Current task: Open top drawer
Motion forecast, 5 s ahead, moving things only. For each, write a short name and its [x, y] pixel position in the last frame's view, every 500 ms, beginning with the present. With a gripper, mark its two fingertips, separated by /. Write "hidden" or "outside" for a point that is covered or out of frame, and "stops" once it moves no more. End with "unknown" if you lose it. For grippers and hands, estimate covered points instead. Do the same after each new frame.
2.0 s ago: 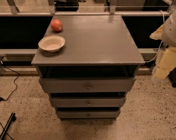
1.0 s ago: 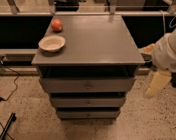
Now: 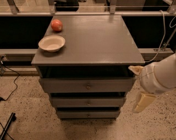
robot gripper: [129, 68]/[134, 112] [125, 74]/[128, 115] [124, 76]/[126, 117] [119, 74]/[121, 112] [112, 73]/[114, 108] [108, 72]/[111, 105] [107, 72]/[111, 104] [108, 71]/[111, 101] [107, 73]/[109, 96] [106, 76]/[108, 93] [106, 77]/[108, 95]

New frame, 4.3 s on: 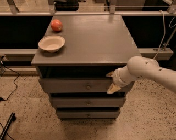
robot gripper: [106, 76]/[108, 93] [106, 76]/[108, 94] [106, 77]/[108, 96] [106, 82]/[108, 98] [107, 82]/[109, 101] [107, 76]/[110, 101] [105, 72]/[108, 99] [104, 72]/[105, 98] [103, 75]/[103, 93] [102, 77]/[102, 89] [102, 78]/[102, 89]

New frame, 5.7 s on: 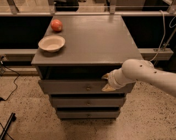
gray top drawer: [87, 82] [87, 82] [87, 82] [87, 82] [87, 82] [87, 82] [87, 82] [87, 84] [87, 86] [87, 87] [87, 87]
robot gripper: [102, 78]/[102, 90] [102, 78]/[104, 97] [102, 73]/[105, 101] [102, 70]/[105, 100] [103, 70]/[106, 100] [104, 72]/[108, 100] [106, 76]/[108, 97] [106, 79]/[108, 95] [108, 84]/[109, 95] [109, 88]/[112, 101] [111, 90]/[115, 105]

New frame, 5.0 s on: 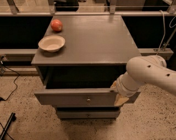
robot gripper: [111, 90]/[115, 105] [111, 86]/[114, 99] [111, 84]/[111, 86] [109, 82]/[110, 84] [108, 86]/[109, 88] [108, 87]/[109, 89] [109, 87]/[110, 90] [111, 88]/[112, 90] [112, 89]/[114, 91] [114, 89]/[115, 91] [112, 88]/[113, 90]

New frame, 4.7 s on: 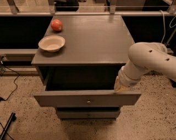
robot gripper: [114, 89]/[115, 92] [111, 87]/[112, 89] [108, 85]/[109, 87] [109, 87]/[110, 89] [109, 87]/[110, 89] [108, 86]/[109, 88] [108, 86]/[109, 88] [108, 87]/[109, 89] [108, 89]/[109, 92] [112, 93]/[113, 95] [111, 93]/[112, 95]

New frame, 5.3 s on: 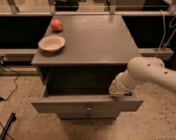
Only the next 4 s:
gray top drawer: [87, 92] [87, 92] [87, 92] [87, 92] [87, 95] [87, 97] [87, 99] stops
robot gripper: [109, 92]/[110, 94] [107, 88]/[108, 90] [105, 91]/[106, 93] [105, 96]/[107, 98] [108, 100]/[110, 102] [111, 104]/[113, 107] [112, 107]/[114, 109] [114, 100]/[116, 102] [117, 86]/[117, 88]

